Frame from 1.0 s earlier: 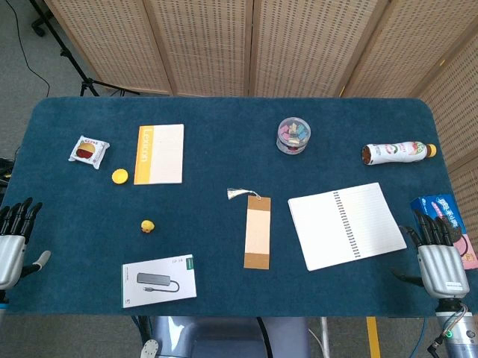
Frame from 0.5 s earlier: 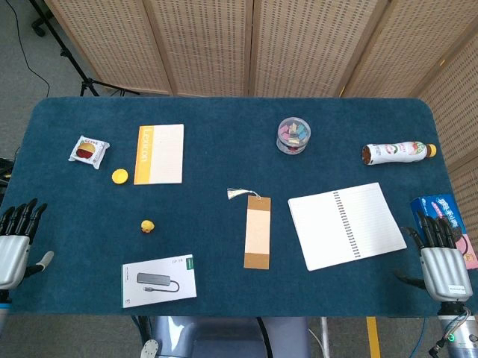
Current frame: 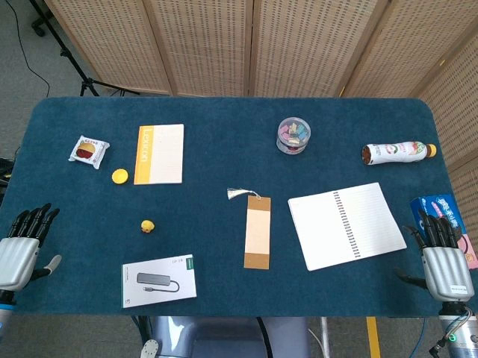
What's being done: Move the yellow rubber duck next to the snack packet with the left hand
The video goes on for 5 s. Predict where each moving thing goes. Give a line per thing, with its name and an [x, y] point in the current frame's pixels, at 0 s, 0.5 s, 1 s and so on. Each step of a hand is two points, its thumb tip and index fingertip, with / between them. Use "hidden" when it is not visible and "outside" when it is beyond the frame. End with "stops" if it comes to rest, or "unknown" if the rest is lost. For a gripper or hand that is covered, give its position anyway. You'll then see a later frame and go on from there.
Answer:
left robot hand: [59, 257]/[58, 210] [58, 252]/[55, 205] [76, 241]/[83, 207] [100, 229]/[108, 205] [124, 229]/[134, 207] [130, 230]/[140, 210] [138, 231]/[148, 212] [142, 231]/[153, 214] [143, 232]/[153, 215] [144, 233]/[153, 217] [143, 232]/[152, 220]
right robot hand: [394, 269]/[403, 226] [394, 269]/[405, 226] [396, 268]/[406, 225] [396, 268]/[408, 224] [398, 267]/[410, 223] [398, 265]/[411, 222] [400, 265]/[412, 222] [401, 264]/[414, 221] stops

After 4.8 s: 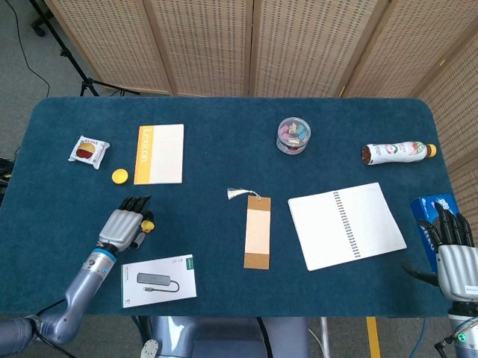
yellow rubber duck: [147, 226] [147, 226] [143, 222] [127, 208] [108, 189] [104, 178] [109, 174] [115, 172] [116, 173] stops
left robot hand: [143, 233]/[152, 219] [143, 231]/[151, 220] [139, 226]/[147, 216] [123, 212]/[130, 202] [105, 194]/[111, 183] [101, 182]/[106, 171] [106, 178]/[111, 167] [112, 177]/[117, 167] [114, 178]/[118, 167] [115, 180]/[118, 161] [117, 180]/[117, 148]

